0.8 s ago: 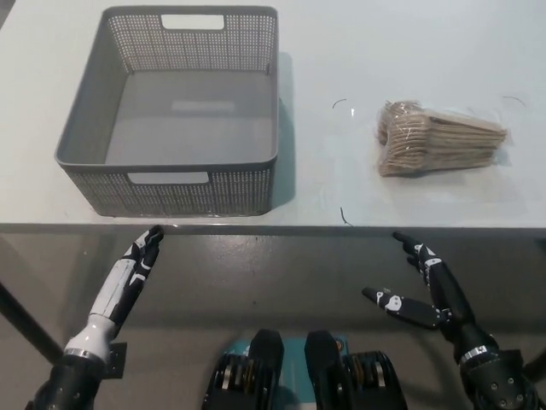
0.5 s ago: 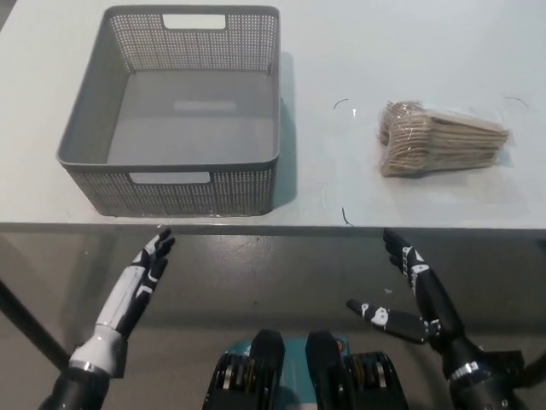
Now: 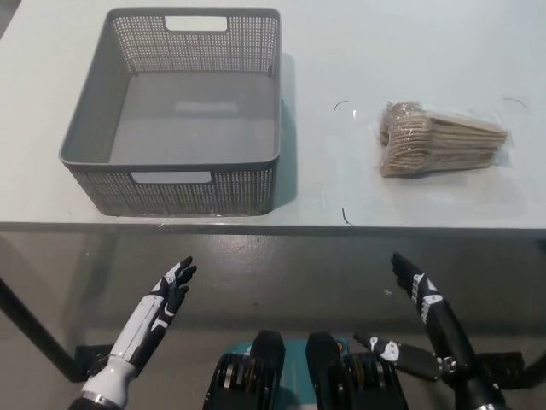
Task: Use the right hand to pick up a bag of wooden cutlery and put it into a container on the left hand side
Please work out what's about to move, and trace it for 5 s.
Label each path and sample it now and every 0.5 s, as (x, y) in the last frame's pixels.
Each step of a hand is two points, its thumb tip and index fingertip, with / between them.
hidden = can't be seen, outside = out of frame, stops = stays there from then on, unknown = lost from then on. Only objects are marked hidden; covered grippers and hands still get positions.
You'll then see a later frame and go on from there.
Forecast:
left hand: (183, 289)/(190, 257) (182, 296)/(195, 256) (182, 296)/(196, 257) (183, 301)/(199, 262) (182, 308)/(199, 271) (181, 315)/(199, 280) (180, 320)/(198, 286) (181, 322)/(199, 289) (183, 324)/(202, 291) (185, 325)/(204, 292) (187, 327)/(207, 295)
right hand: (355, 336)/(395, 254) (418, 254)/(483, 150) (480, 94)/(543, 10) (438, 51)/(474, 0) (438, 101)/(447, 56) (434, 144)/(422, 104) (422, 154)/(411, 115) (433, 157)/(420, 117) (465, 160)/(452, 120) (475, 170)/(471, 130) (456, 176)/(460, 131)

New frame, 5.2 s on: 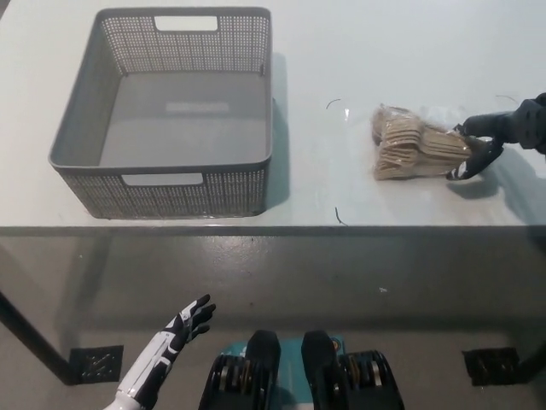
bag of wooden cutlery: (424, 146) (407, 145) (395, 133) (389, 107) (386, 40) (324, 5) (186, 19) (172, 118) (169, 130) stops
left hand: (188, 328)/(208, 296) (192, 330)/(213, 298) (193, 330)/(215, 299) (195, 331)/(217, 299) (197, 333)/(219, 301) (200, 340)/(223, 308) (206, 345)/(229, 313) (212, 348)/(234, 315) (212, 346)/(235, 313) (209, 346)/(231, 313) (196, 334)/(216, 303)
right hand: (447, 177)/(454, 130) (418, 168)/(424, 122) (408, 155)/(403, 110) (399, 128)/(395, 83) (393, 56)/(403, 23) (333, 4)/(340, 0) (183, 4)/(196, 0) (172, 37)/(200, 0) (190, 37)/(230, 0) (263, 91)/(300, 0) (363, 269)/(413, 179)

